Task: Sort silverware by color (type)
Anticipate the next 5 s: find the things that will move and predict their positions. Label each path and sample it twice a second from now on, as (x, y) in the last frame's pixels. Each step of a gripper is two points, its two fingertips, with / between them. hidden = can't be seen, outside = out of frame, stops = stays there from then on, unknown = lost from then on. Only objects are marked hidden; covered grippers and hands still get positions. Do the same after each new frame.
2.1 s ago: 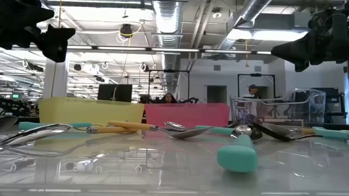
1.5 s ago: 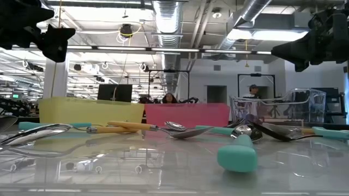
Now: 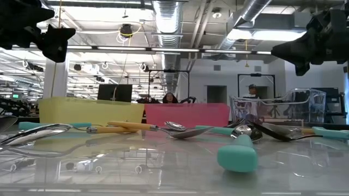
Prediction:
robot's left gripper: (74, 30)/(56, 15) (83, 34)/(73, 18) (86, 34)/(78, 17) (83, 20)/outside (77, 3)/outside outside outside outside outside stops
robot's right gripper: (271, 52)/(270, 55) (271, 49)/(270, 53) (274, 38)/(272, 44) (279, 11)/(274, 25) outside outside outside (221, 16)/(219, 27) (209, 40)/(209, 48) (207, 66)/(210, 72) (190, 93)/(197, 94)

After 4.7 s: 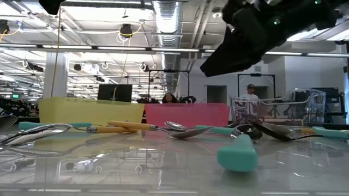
teal-handled spoon: (201, 129) (201, 129) (201, 129) (201, 129) (202, 129) (204, 128) (204, 116) (199, 86) (195, 74) (195, 78) hidden
robot's right gripper: (200, 72)/(205, 76) (190, 106)/(198, 105) (198, 117)/(208, 116) (200, 131)/(209, 128) (203, 134)/(211, 133) (207, 135)/(210, 134) (196, 117)/(199, 118) (187, 86)/(190, 88) (182, 73)/(185, 73) (187, 85)/(190, 85) (189, 106)/(192, 106)

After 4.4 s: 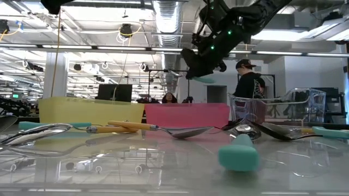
robot's right gripper: (187, 79)/(189, 80) (188, 102)/(190, 102) (195, 110)/(197, 109) (193, 107)/(196, 107) (192, 106)/(195, 106) (190, 105)/(194, 105) (190, 106)/(194, 107) (184, 101)/(192, 102) (185, 37)/(190, 40) (183, 19)/(185, 26) outside/(212, 4)

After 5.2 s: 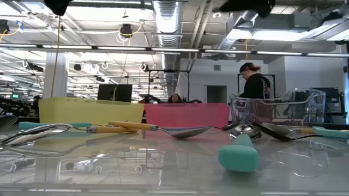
robot's right gripper: (219, 3)/(219, 16) outside outside outside outside outside outside outside outside outside/(228, 6) (220, 14)/(215, 26)

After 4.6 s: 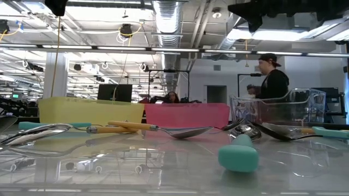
robot's left gripper: outside outside outside (95, 18)/(97, 2) outside outside outside outside outside outside outside
robot's right gripper: outside/(226, 8) (219, 13)/(214, 26) (216, 8)/(212, 22) (215, 32)/(220, 39) (215, 20)/(217, 31) (225, 1)/(221, 17) (214, 1)/(212, 16) (199, 25)/(199, 35) (199, 36)/(201, 47) (222, 52)/(220, 65) (233, 68)/(232, 77)

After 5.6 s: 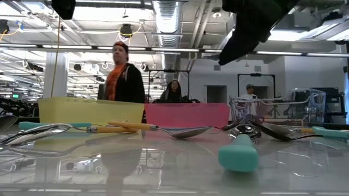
teal-handled spoon: (205, 127) (205, 127) (205, 127) (205, 127) (205, 127) (205, 127) (205, 127) (205, 127) (205, 125) (206, 118) (207, 113)
robot's left gripper: outside outside outside outside outside (91, 0)/outside (91, 1)/outside (91, 1)/outside stops
robot's right gripper: (219, 60)/(220, 64) (222, 74)/(224, 75) (222, 74)/(223, 75) (206, 68)/(203, 68) (202, 90)/(199, 88) (206, 125)/(202, 120) (210, 130)/(205, 127) (210, 130)/(206, 127) (210, 137)/(209, 135) (209, 133)/(209, 132) (202, 105)/(202, 105)

